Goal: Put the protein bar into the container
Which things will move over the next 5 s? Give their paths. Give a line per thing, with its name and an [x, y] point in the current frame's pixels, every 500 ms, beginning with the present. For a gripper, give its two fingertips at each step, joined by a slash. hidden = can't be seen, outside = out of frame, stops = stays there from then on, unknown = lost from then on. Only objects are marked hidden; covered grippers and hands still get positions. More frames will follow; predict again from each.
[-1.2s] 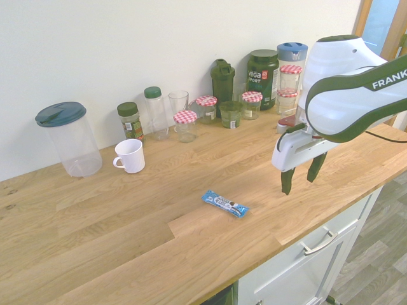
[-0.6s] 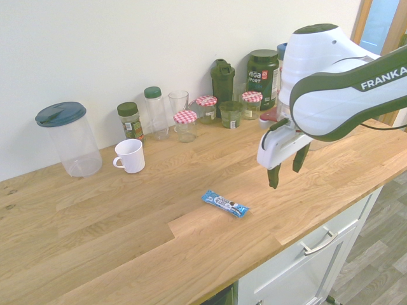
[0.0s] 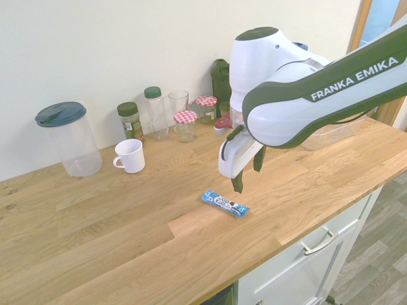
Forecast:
blue wrapped protein bar: [225, 204] [225, 204] [225, 204] [225, 204] [225, 204] [227, 202] [237, 183] [273, 141] [319, 115] [335, 118] [329, 125]
robot gripper: [239, 193]/[257, 171] [228, 201]/[246, 179] [216, 209]/[234, 187] [214, 212]/[232, 189] [214, 210]/[228, 193] [218, 205]/[226, 196] [229, 184]/[235, 179] [265, 142]/[271, 137] [311, 116]/[317, 112] [327, 119]/[333, 115] [322, 126]/[329, 122]

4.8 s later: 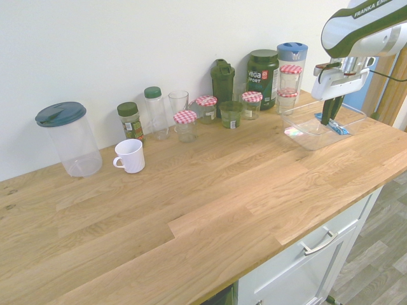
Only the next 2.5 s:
blue wrapped protein bar: [331, 124] [327, 126] [321, 125] [315, 125] [311, 129] [310, 131]
robot gripper: [324, 125]/[330, 121] [319, 129]/[326, 124] [313, 128]/[321, 123] [307, 128]/[315, 123] [305, 132]/[311, 128] [305, 134]/[311, 130]

